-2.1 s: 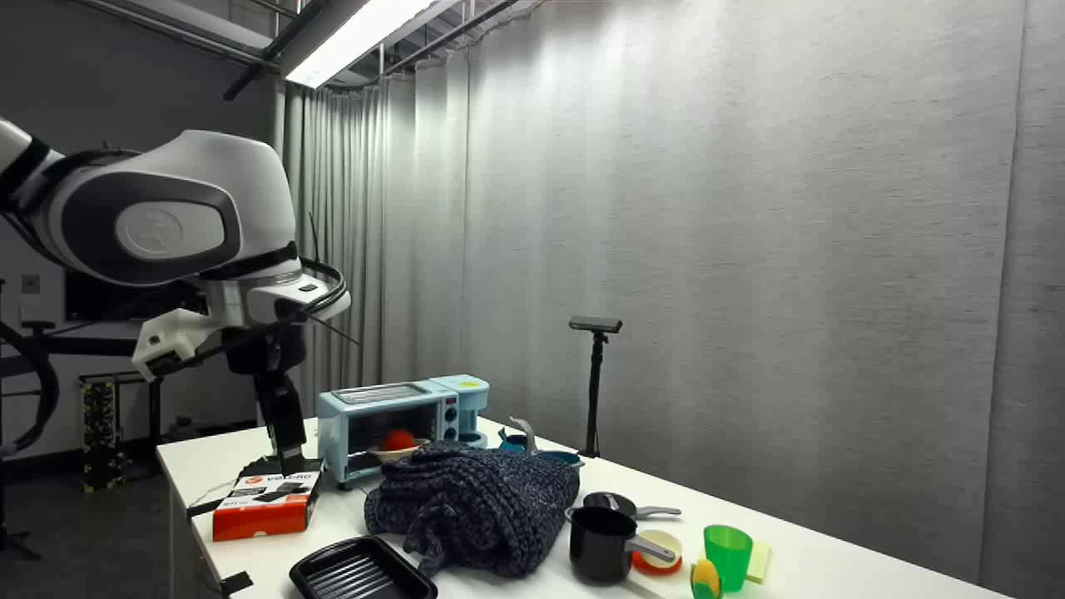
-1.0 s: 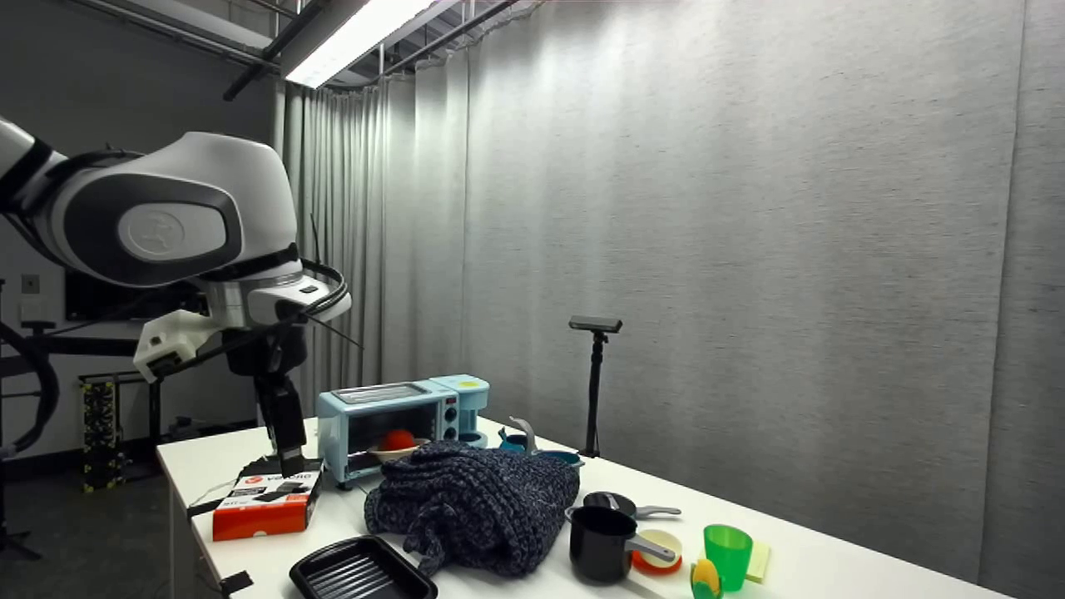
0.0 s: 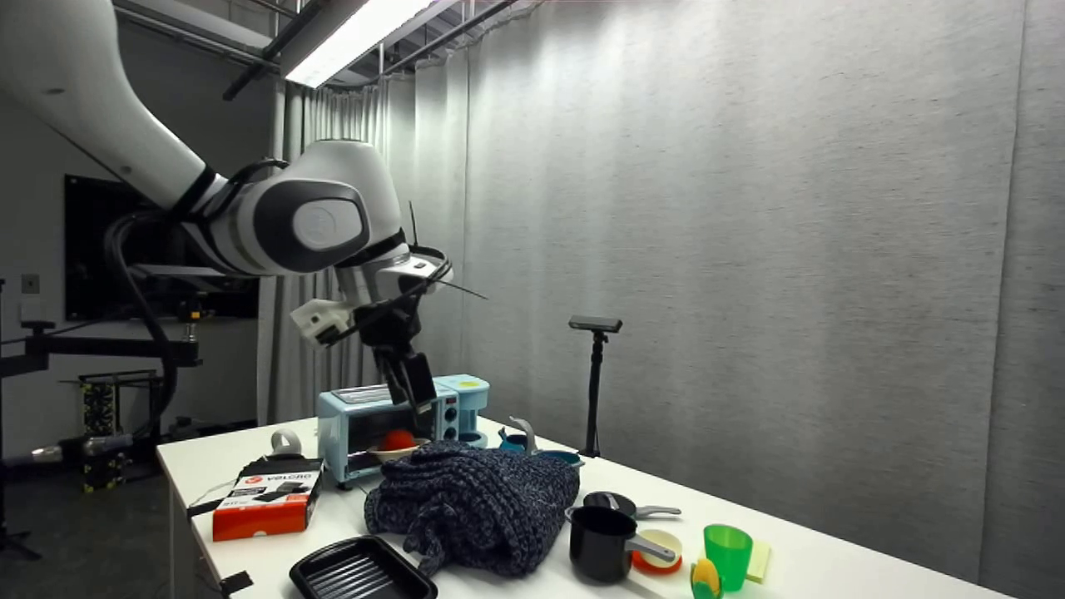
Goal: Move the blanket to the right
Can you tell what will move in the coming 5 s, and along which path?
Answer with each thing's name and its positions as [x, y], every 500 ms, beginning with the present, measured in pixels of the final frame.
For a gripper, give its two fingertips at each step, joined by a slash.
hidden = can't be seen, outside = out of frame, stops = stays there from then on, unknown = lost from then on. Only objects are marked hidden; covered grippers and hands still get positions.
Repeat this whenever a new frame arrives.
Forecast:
gripper: [425, 425]/[402, 402] [445, 418]/[419, 399] [444, 420]/[418, 401] [456, 431]/[422, 418] [475, 426]/[443, 414] [479, 426]/[448, 414] [473, 435]/[441, 423] [478, 444]/[447, 433] [487, 451]/[460, 436] [501, 453]/[488, 441] [495, 434]/[494, 434]

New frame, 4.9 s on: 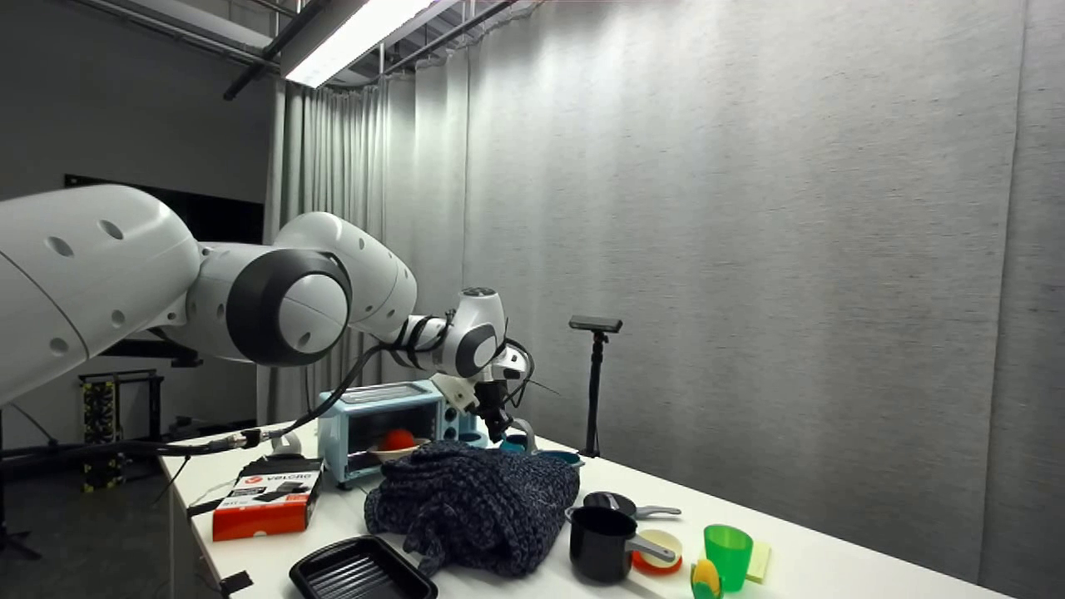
dark blue knitted blanket: [474, 504] [474, 504] [475, 507] [479, 520] [480, 532] [479, 543] stops
gripper: [499, 441]/[495, 438] [479, 437]/[479, 437] [471, 465]/[471, 465] [484, 480]/[483, 480] [492, 502]/[492, 501] [478, 527]/[478, 527] [478, 544]/[477, 544] [500, 455]/[500, 455] [482, 442]/[481, 442] [489, 487]/[488, 487] [499, 532]/[498, 531]

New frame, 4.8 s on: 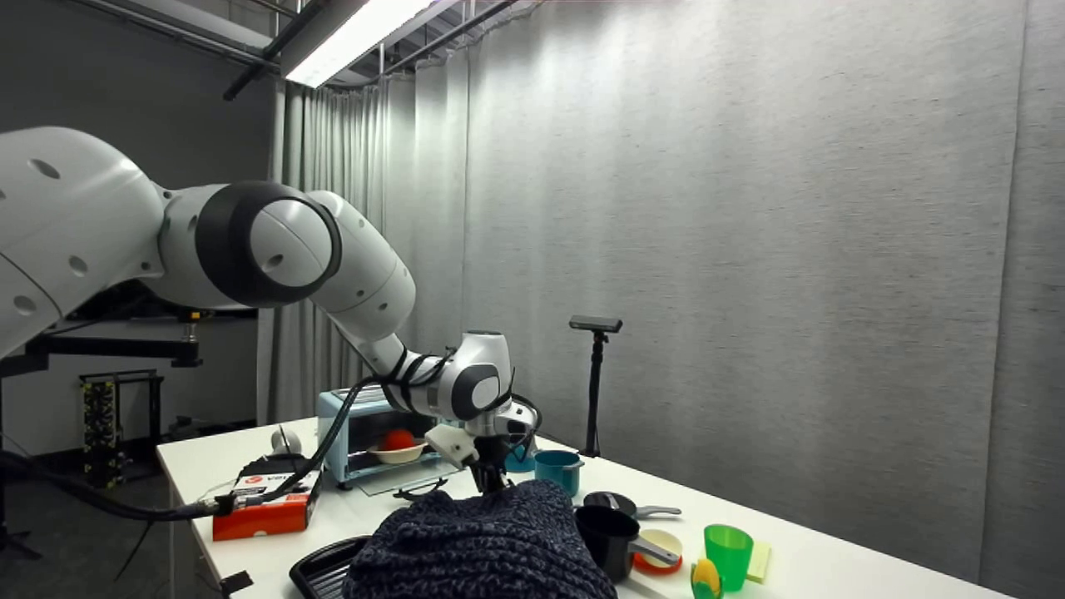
dark blue knitted blanket: [481, 549] [474, 555] [467, 560] [461, 566] [463, 566] [464, 566] [464, 566] [464, 566] [464, 566] [474, 570] [509, 578]
gripper: [494, 517]/[494, 516] [500, 543]/[500, 543] [500, 567]/[500, 566] [506, 570]/[505, 569] [489, 462]/[489, 462] [439, 430]/[439, 430] [424, 469]/[424, 468] [430, 489]/[429, 488] [415, 528]/[415, 527] [415, 580]/[415, 580] [456, 592]/[456, 592]

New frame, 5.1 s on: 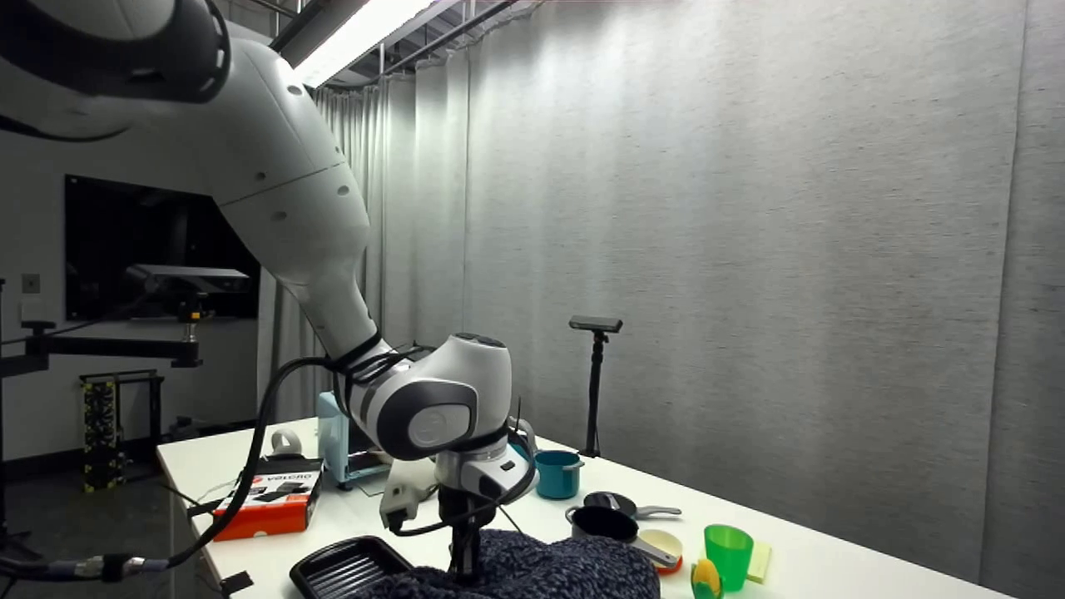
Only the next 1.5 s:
gripper: outside outside [546, 570]/[546, 569] [520, 417]/[520, 416]

